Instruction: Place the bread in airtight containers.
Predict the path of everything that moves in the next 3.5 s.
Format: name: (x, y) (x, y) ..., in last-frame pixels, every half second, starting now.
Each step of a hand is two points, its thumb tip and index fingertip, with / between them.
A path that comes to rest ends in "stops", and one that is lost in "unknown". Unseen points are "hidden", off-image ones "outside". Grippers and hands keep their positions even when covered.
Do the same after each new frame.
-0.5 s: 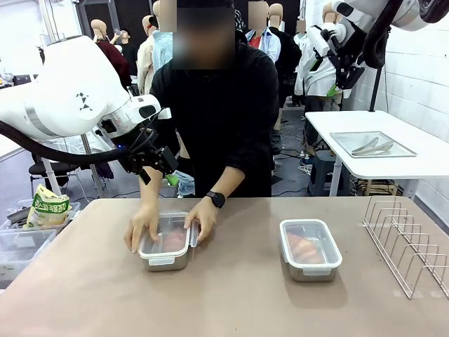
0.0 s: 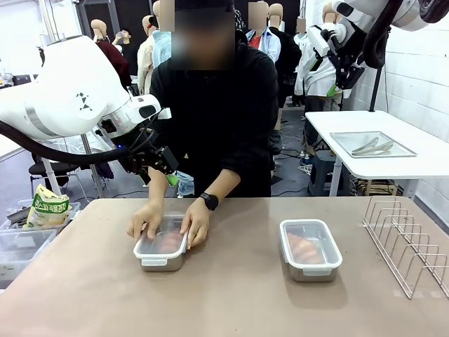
hand on the left: (151, 238)/(136, 241) (156, 233)/(143, 237) (162, 229)/(151, 233) (171, 222)/(162, 226) (195, 204)/(187, 206) (205, 197)/(197, 201) (205, 201)/(199, 206) (201, 202)/(196, 206)
hand on the right: (182, 233)/(188, 249) (182, 236)/(181, 252) (183, 239)/(173, 255) (198, 235)/(185, 250) (269, 207)/(269, 213) (293, 197)/(297, 201) (286, 197)/(290, 201) (281, 199)/(286, 203)

